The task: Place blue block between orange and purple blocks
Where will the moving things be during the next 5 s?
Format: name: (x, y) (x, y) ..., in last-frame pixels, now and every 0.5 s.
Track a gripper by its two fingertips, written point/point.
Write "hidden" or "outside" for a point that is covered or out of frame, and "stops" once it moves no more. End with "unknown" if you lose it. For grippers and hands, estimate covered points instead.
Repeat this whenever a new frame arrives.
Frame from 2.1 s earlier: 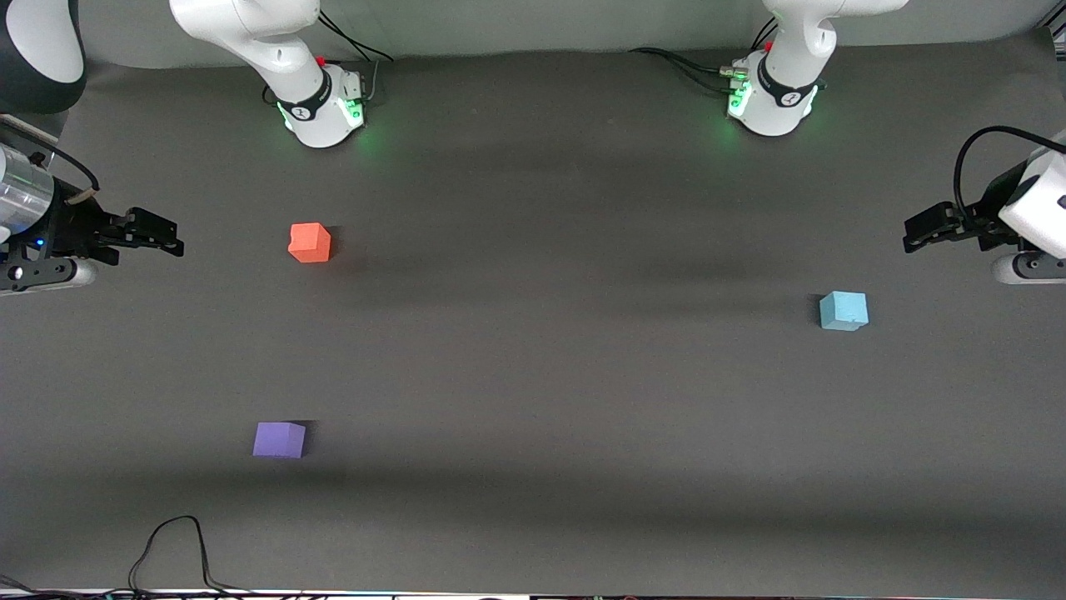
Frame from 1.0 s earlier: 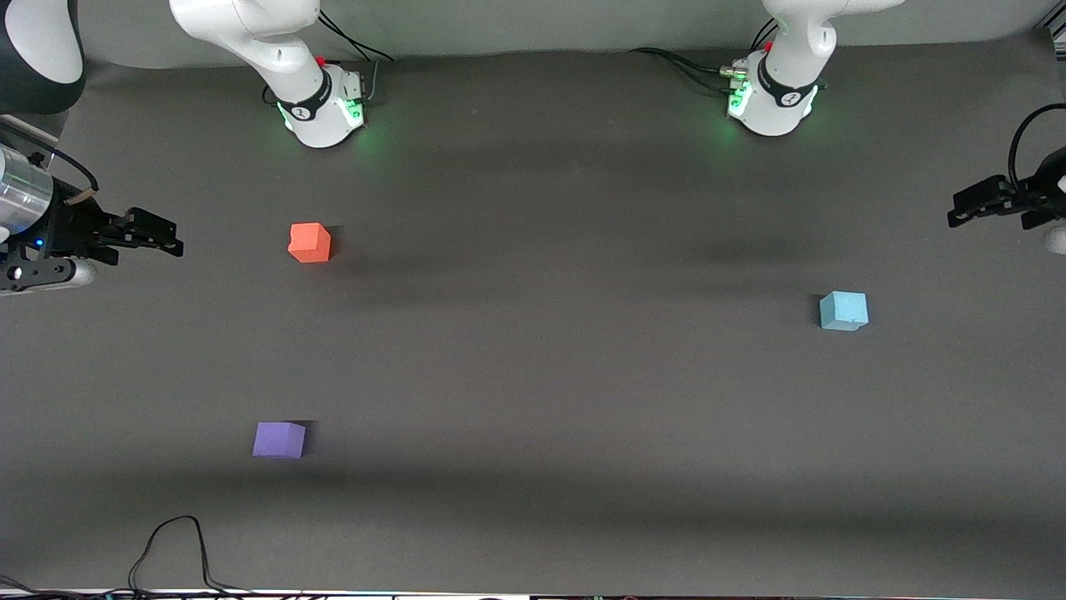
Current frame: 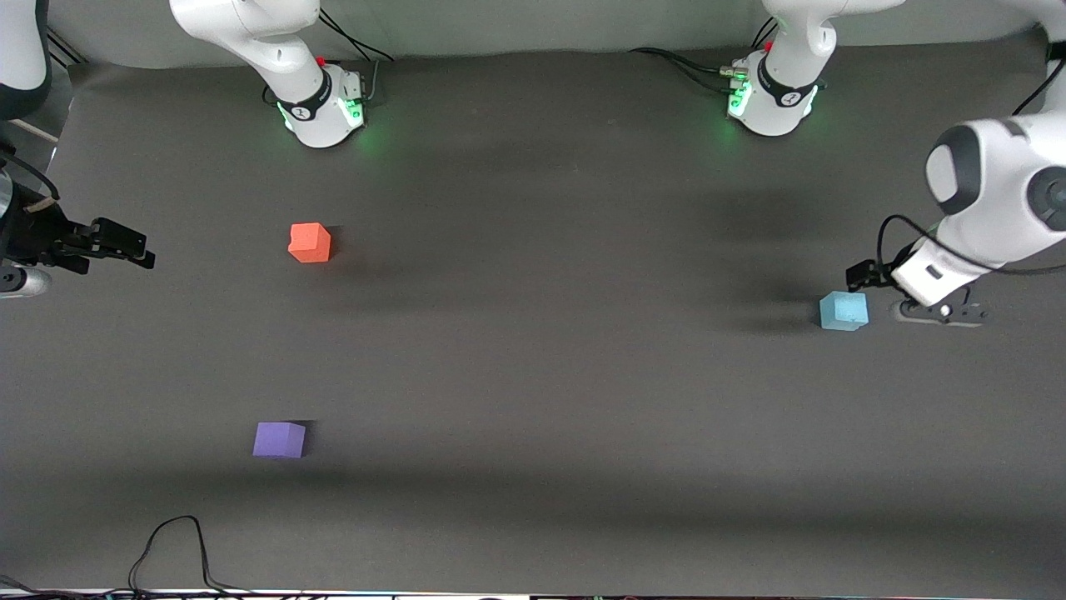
light blue block: (843, 310) (843, 310) (843, 310) (841, 310) (848, 313) (874, 314) (812, 309) (661, 301) (532, 293) (493, 294) (491, 295)
robot's left gripper: (854, 286)/(905, 290) (829, 312)/(877, 316) (821, 316)/(867, 321) (821, 310)/(864, 314) (827, 311)/(855, 314) (884, 316)/(918, 318) (804, 316)/(841, 311) (600, 314)/(634, 303) (496, 298)/(524, 291) (477, 295)/(503, 291) (473, 299)/(514, 292)
robot's right gripper: (90, 267)/(151, 262) (86, 272)/(147, 267) (83, 258)/(140, 255) (78, 259)/(135, 255) (100, 275)/(155, 269) (89, 276)/(146, 270) (100, 280)/(156, 274) (106, 277)/(164, 271) (103, 270)/(161, 263) (111, 265)/(168, 257) (121, 265)/(178, 257)

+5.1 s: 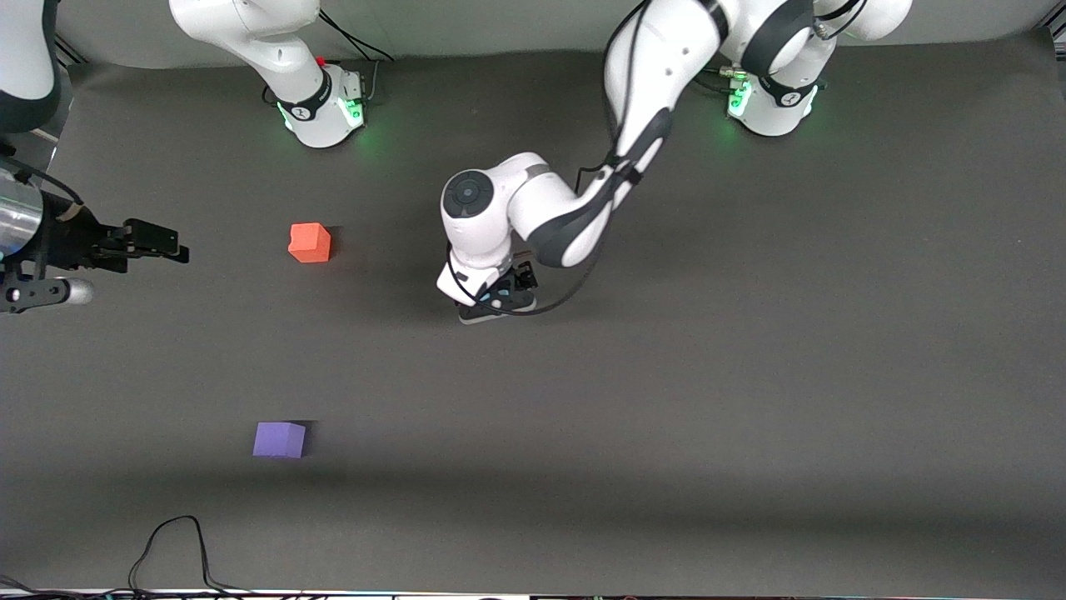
light blue block: (491, 295) (491, 295) (491, 295) (491, 295) (491, 295) (491, 295) (491, 295) (490, 293) (470, 279) (380, 271) (264, 280)
robot's left gripper: (475, 305)/(519, 295) (580, 311)/(636, 296) (776, 287)/(835, 277) (888, 257)/(950, 252) (892, 255)/(957, 251) (899, 249)/(967, 247) stops
robot's right gripper: (128, 265)/(185, 256) (222, 239)/(280, 224) (366, 187)/(425, 174) (424, 226)/(477, 218) (462, 266)/(507, 259) (468, 289)/(510, 283) (470, 298)/(511, 292) (480, 300)/(506, 296) (465, 282)/(495, 278) (376, 263)/(413, 258) (235, 282)/(272, 274)

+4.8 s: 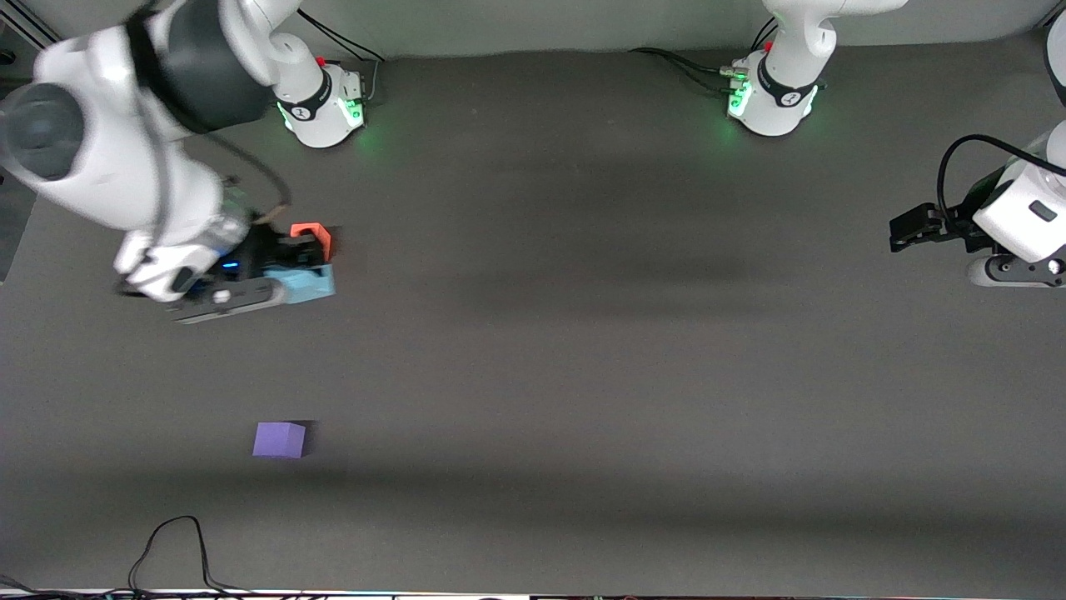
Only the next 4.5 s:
light blue block: (301, 277) (196, 287) (219, 314) (245, 331) (274, 344) (286, 348) (295, 350) stops
robot's right gripper: (284, 278)/(321, 270) (179, 288)/(215, 281) (205, 317)/(239, 312) (232, 332)/(262, 329) (267, 348)/(294, 345) (284, 354)/(309, 350) (283, 353)/(309, 350) (271, 347)/(313, 343) (212, 319)/(260, 310) (128, 286)/(183, 277)

